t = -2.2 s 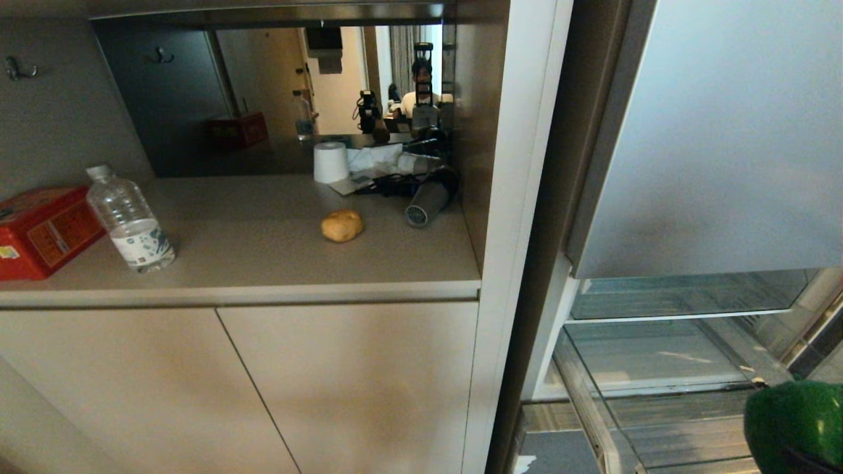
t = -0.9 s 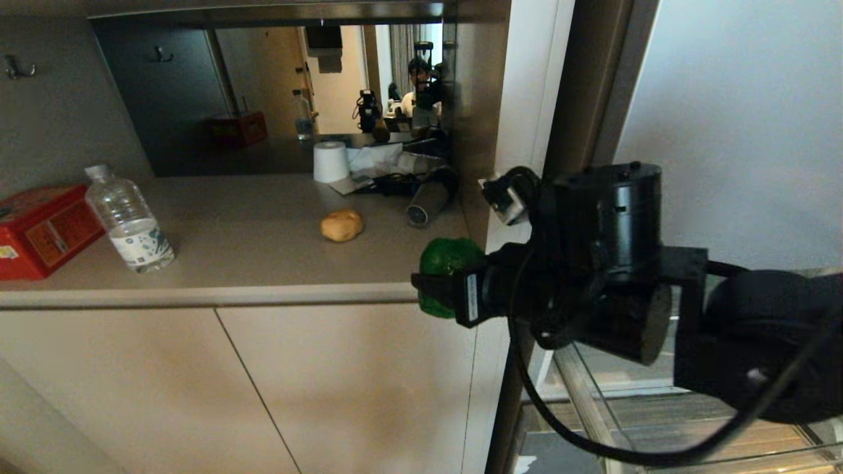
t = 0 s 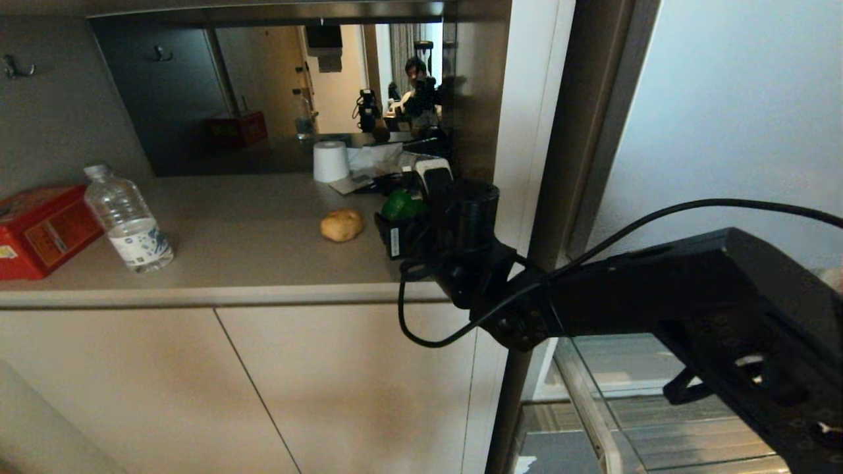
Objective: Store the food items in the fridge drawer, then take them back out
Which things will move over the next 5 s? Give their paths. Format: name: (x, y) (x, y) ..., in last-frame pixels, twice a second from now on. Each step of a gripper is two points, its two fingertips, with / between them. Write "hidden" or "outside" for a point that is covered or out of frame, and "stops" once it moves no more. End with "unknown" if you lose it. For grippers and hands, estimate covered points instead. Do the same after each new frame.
green bell pepper: (404, 219) (406, 219) (409, 222) (411, 229) (411, 230) stops
robot's right gripper: (381, 210)/(427, 202) (383, 206)/(425, 200) (389, 214)/(430, 208) (391, 220)/(430, 214) (389, 224)/(430, 217) (385, 225)/(433, 216) (384, 217)/(436, 209) (365, 201)/(413, 193) (401, 241)/(403, 241) (498, 287)/(499, 287) (639, 328)/(641, 328)

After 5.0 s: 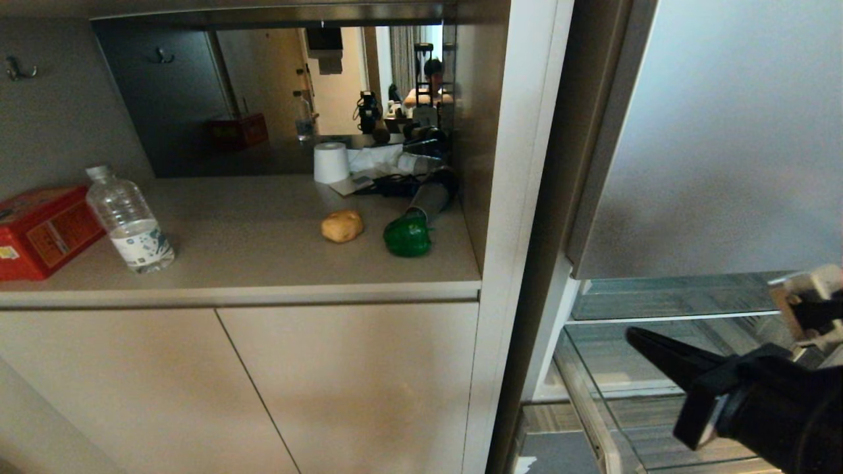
clear plastic fridge drawer: (709, 419) (709, 419) (709, 419) (709, 419) (709, 419) (708, 416) (705, 406) (693, 383) (683, 363) (675, 353) (670, 345)
robot's right gripper: (639, 328)/(641, 328) outside outside outside outside outside (835, 457)/(836, 458) (806, 420)/(807, 421) (769, 385)/(770, 386) (749, 355)/(749, 356) (730, 340)/(731, 341)

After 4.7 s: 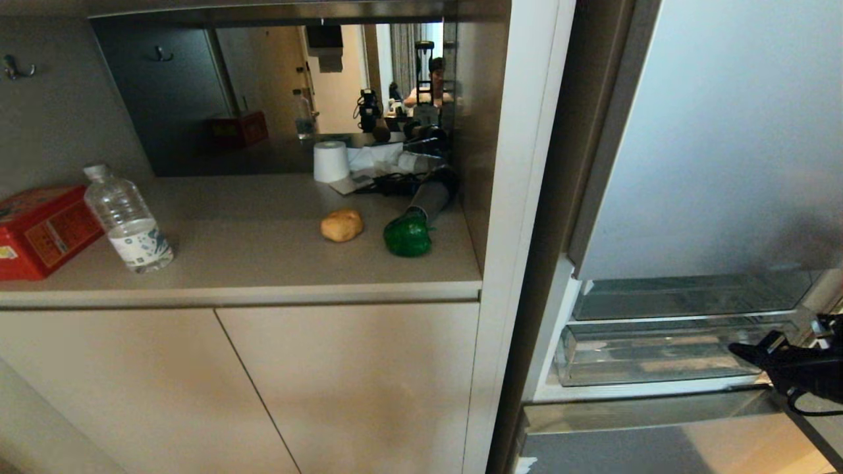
robot's right gripper: (738, 347)/(738, 348) (723, 338)/(724, 338) (721, 350)/(721, 350) (717, 348)/(717, 349) (709, 341)/(709, 342) (711, 351)/(712, 352) (698, 350)/(698, 351) (694, 349)/(695, 349) (738, 363)/(739, 363) (841, 375)/(842, 376) outside

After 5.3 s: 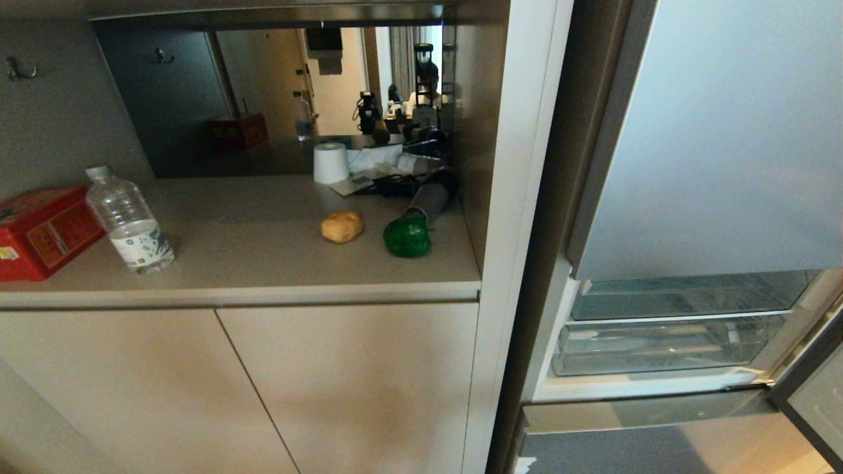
green bell pepper: (407, 236) (407, 236) (396, 237) (292, 254) (182, 280) (106, 307) (31, 335) (11, 342) stops
clear plastic fridge drawer: (665, 341) (665, 341) (650, 336) (555, 320) (465, 311) (419, 314) (373, 317) (361, 317) stops
gray fridge door with white lining: (825, 395) (825, 395) (818, 386) (773, 357) (723, 332) (681, 318) (640, 305) (628, 302) stops
robot's right gripper: outside outside/(507, 303) outside outside outside outside outside outside outside outside outside

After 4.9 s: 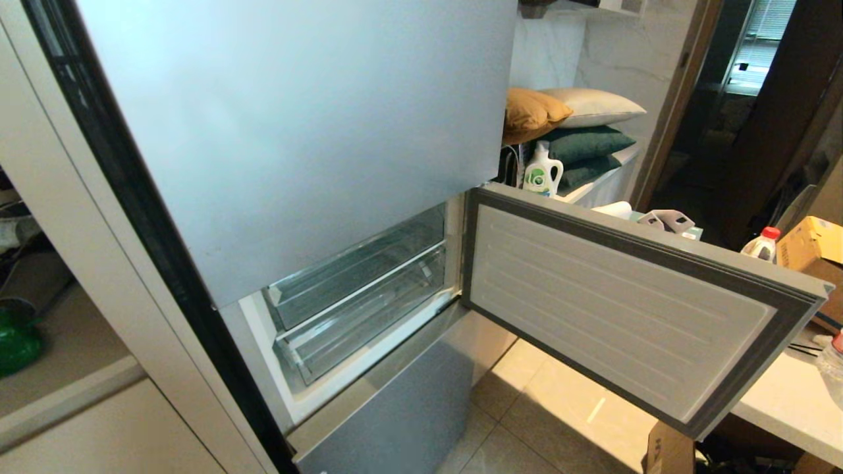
robot's right gripper: outside outside outside outside (838, 316)/(839, 317) (834, 326)/(835, 326) outside outside (841, 318)/(842, 319) (834, 330)/(835, 331) outside

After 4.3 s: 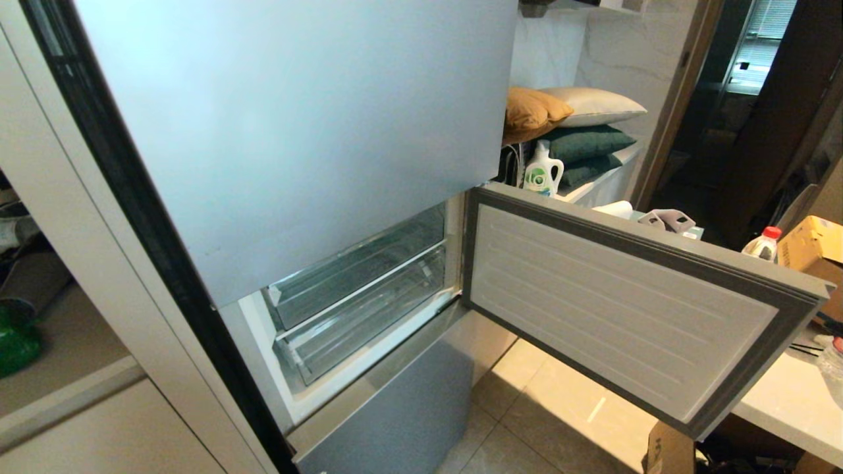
gray fridge door with white lining: (628, 302) (628, 302) (628, 302) (628, 302) (628, 302) (628, 302) (628, 302) (628, 303) (625, 310) (621, 322) (601, 341)
robot's right gripper: (835, 325)/(835, 326) (841, 331)/(841, 332) outside outside (835, 329)/(835, 329) (839, 323)/(839, 323) (829, 315)/(829, 316) (810, 314)/(810, 314) (800, 313)/(800, 314) (789, 335)/(789, 336) (744, 368)/(744, 369)

